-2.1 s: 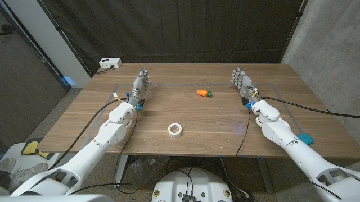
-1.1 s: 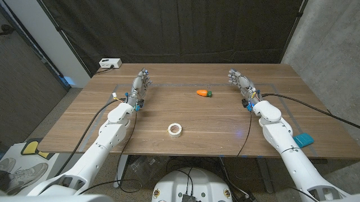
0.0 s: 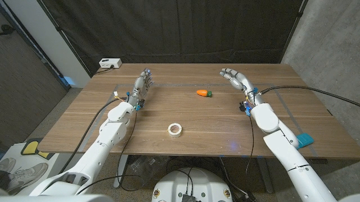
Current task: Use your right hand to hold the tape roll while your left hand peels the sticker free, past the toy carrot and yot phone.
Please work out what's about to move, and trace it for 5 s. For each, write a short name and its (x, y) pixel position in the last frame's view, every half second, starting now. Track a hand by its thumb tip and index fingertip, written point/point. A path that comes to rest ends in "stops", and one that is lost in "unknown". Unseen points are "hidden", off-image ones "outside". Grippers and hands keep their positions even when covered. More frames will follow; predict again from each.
right robot hand: (220, 73)/(222, 70) (214, 76)/(218, 70) (208, 78)/(212, 70) (202, 82)/(206, 72) (195, 87)/(199, 77) (189, 93)/(193, 82) (185, 97)/(189, 88) (183, 102)/(188, 93) (182, 107)/(186, 98) (180, 112)/(185, 103) (179, 115)/(184, 107)

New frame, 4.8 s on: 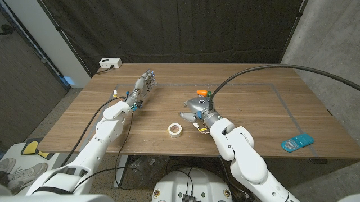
white tape roll: (175, 130) (175, 130) (175, 130) (175, 130) (175, 130) (176, 130) (179, 129) (183, 128) (185, 126) (187, 124) (189, 118)
right robot hand: (179, 114)/(184, 105) (179, 118)/(184, 109) (177, 123)/(183, 113) (176, 125)/(182, 116) (176, 127)/(183, 118) (177, 127)/(184, 120) (179, 127)/(185, 120) (182, 127)/(187, 121) (184, 125)/(189, 119) (186, 123)/(191, 117) (188, 118)/(193, 112)

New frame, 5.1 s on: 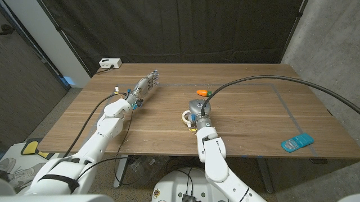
white tape roll: (189, 117) (191, 112) (193, 109) (194, 105) (195, 101) (194, 96) (194, 92) (193, 89) (191, 87) (188, 85) (187, 84)
left robot hand: (156, 76)/(156, 71) (162, 76)/(162, 70) (166, 80)/(166, 68) (169, 83)/(169, 67) (173, 86)/(174, 67) (175, 89)/(179, 70) (178, 91)/(182, 73) (180, 93)/(183, 79) (180, 91)/(183, 83) (181, 88)/(181, 82) (180, 86)/(179, 83)
right robot hand: (188, 117)/(193, 111) (191, 113)/(195, 107) (193, 110)/(197, 104) (194, 106)/(199, 100) (195, 101)/(200, 95) (195, 96)/(200, 91) (195, 93)/(200, 87) (194, 90)/(199, 84) (192, 88)/(196, 82) (190, 86)/(194, 80) (189, 85)/(193, 79)

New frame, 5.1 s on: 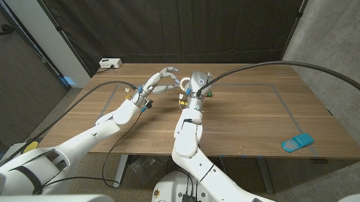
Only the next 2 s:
white tape roll: (187, 84) (187, 81) (190, 80) (193, 79) (196, 80)
left robot hand: (179, 86)/(179, 83) (178, 85)/(179, 85) (179, 86)/(179, 86) (176, 85)/(176, 85) (172, 83)/(171, 82)
right robot hand: (188, 85)/(192, 79) (189, 82)/(193, 76) (191, 81)/(195, 75) (193, 81)/(198, 75) (197, 81)/(202, 75)

